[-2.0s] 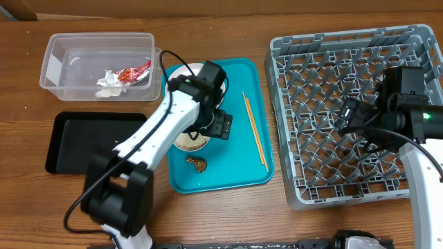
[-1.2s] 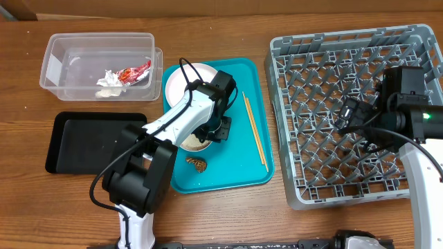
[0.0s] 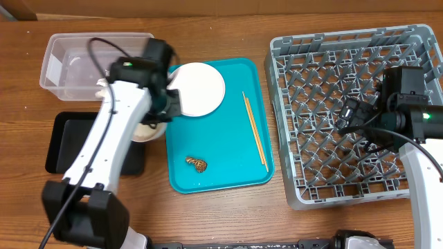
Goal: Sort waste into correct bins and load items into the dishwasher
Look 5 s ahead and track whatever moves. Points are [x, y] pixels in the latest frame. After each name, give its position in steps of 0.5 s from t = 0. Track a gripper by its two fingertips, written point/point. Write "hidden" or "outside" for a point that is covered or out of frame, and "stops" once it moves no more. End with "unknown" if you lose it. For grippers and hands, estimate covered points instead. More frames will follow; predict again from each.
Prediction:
small pale pink bowl: [147, 123] [122, 135] [106, 136] [113, 133] [120, 131] [125, 133] [125, 133] [123, 133] stops
white rice: [147, 128] [122, 140] [102, 146] [104, 149] stops
robot's left gripper: [164, 118]/[164, 118] [137, 124]/[137, 124] [113, 125]/[113, 125] [105, 126]/[105, 126] [104, 130]/[105, 127] [109, 130]/[110, 126] [138, 132]/[146, 127] [130, 137]/[141, 132] [126, 139]/[137, 135] [128, 130]/[138, 125] [129, 127]/[141, 122]

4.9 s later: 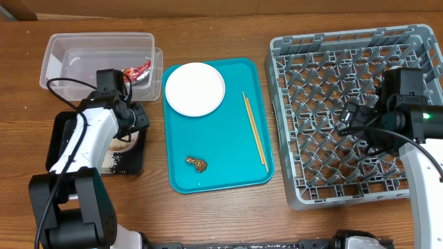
small pale pink bowl: [120, 133] [120, 133] [118, 133] [116, 140] [123, 129] [128, 128] [131, 127] [124, 126] [116, 124] stops
robot's left gripper: [130, 127]/[142, 121] [127, 127]/[140, 122] [129, 135]/[142, 130] [133, 136]/[133, 136] [140, 121]/[140, 121] [137, 117]/[137, 117] [131, 126]/[131, 126] [118, 125]/[118, 125] [115, 120]/[115, 120] stops

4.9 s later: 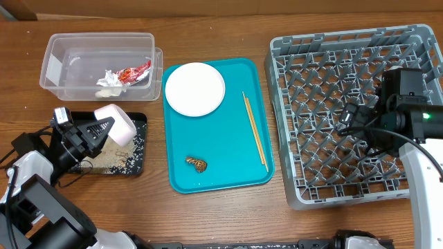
small pale pink bowl: [116, 124] [116, 124] [115, 124] [113, 122] [112, 120] [110, 118] [104, 112] [93, 98] [88, 93] stops
robot's left gripper: [113, 119]/[113, 119] [111, 116]/[111, 116] [108, 113]/[108, 113] [104, 109]/[104, 109] [102, 106]/[101, 106] [98, 103]/[98, 102] [92, 96]/[92, 96] [80, 83]/[80, 83] [76, 79]/[76, 79] stops

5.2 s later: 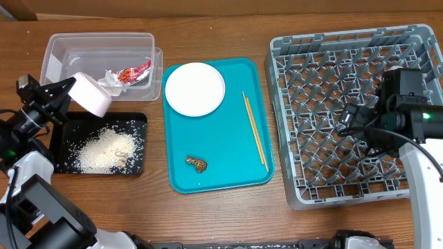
small pale pink bowl: [90, 94] [87, 92] [71, 78] [61, 70] [47, 60] [41, 58] [58, 72] [99, 104] [140, 106] [178, 84] [213, 86]
robot's left gripper: [77, 80]/[77, 80] [77, 80]/[77, 80] [70, 74]/[70, 74] [65, 70]/[65, 70] [53, 61]/[53, 61] [51, 60]/[52, 60] [60, 70]/[60, 70] [90, 95]/[90, 95] [135, 93]/[135, 93] [185, 77]/[185, 77] [216, 78]/[216, 78]

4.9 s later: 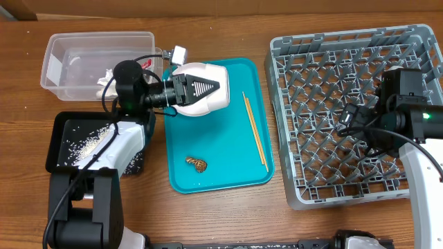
small pale pink bowl: [213, 87] [213, 84] [201, 63] [199, 48] [192, 37] [191, 59] [195, 84] [211, 114] [221, 130] [223, 137] [223, 139]
robot's left gripper: [217, 83]/[217, 83] [212, 67]/[212, 67] [198, 45]/[198, 45] [197, 43]/[197, 43] [188, 24]/[188, 24] [192, 44]/[192, 44] [215, 84]/[215, 84] [229, 121]/[229, 121] [235, 138]/[236, 138] [232, 143]/[235, 145] [229, 140]/[236, 144]

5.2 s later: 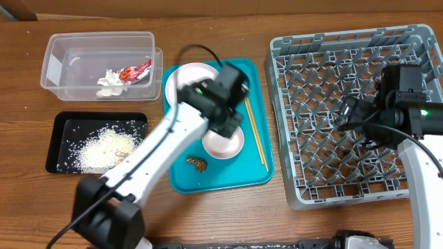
small pale pink bowl: [223, 139] [223, 139] [222, 139] [217, 139] [219, 139] [225, 143] [233, 117] [285, 65] hidden hidden hidden
robot's left gripper: [218, 120]/[227, 125] [139, 105]/[156, 99] [127, 108]/[145, 96] [127, 108]/[146, 95] [127, 109]/[146, 96] [126, 109]/[146, 96] [126, 109]/[146, 96] [126, 109]/[146, 96] [125, 107]/[146, 94] stops
robot's right gripper: [338, 115]/[375, 130] [269, 101]/[296, 100] [230, 137]/[254, 134] [236, 141]/[241, 140] [238, 143]/[245, 143] [243, 148]/[244, 148] [247, 136]/[247, 136] [311, 69]/[311, 69] [424, 18]/[424, 19] outside outside

